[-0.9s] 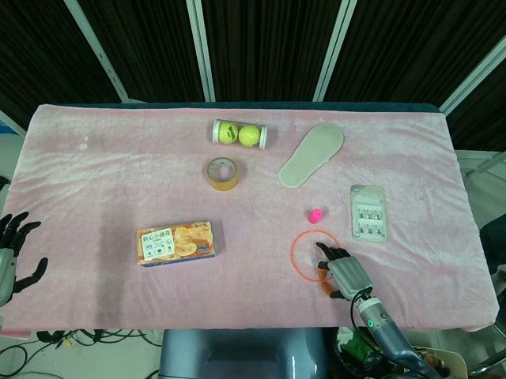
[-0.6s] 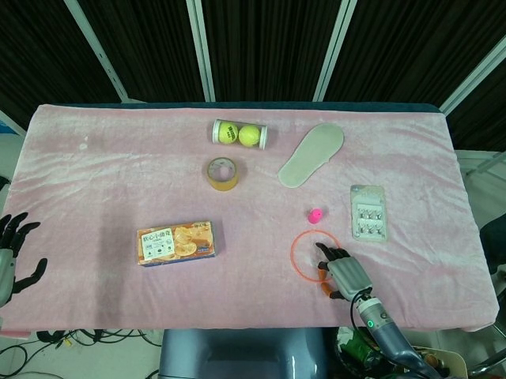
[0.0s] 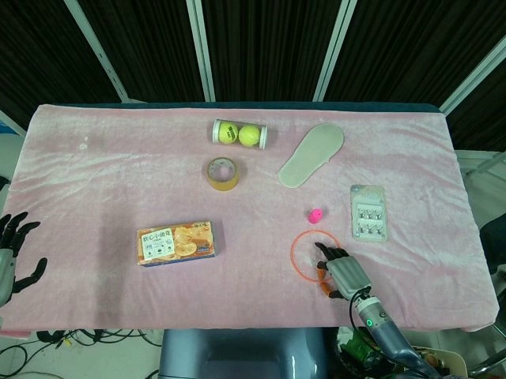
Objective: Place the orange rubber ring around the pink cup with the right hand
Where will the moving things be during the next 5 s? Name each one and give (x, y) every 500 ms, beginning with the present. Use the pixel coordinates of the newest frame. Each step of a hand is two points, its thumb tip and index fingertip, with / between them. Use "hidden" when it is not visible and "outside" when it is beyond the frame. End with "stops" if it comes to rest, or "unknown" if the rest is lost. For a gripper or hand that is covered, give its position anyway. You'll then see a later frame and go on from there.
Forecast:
orange rubber ring: (315, 256) (315, 256) (317, 254) (318, 255) (323, 248) (331, 227) (335, 209) (330, 213) (327, 219) stops
right hand: (322, 283)/(321, 279) (322, 283)/(321, 279) (321, 283)/(322, 279) (323, 283)/(323, 279) (328, 277)/(328, 273) (335, 255)/(335, 251) (339, 236)/(339, 233) (334, 238)/(334, 235) (334, 242)/(332, 235) (345, 238)/(342, 230) (393, 253)/(389, 205)

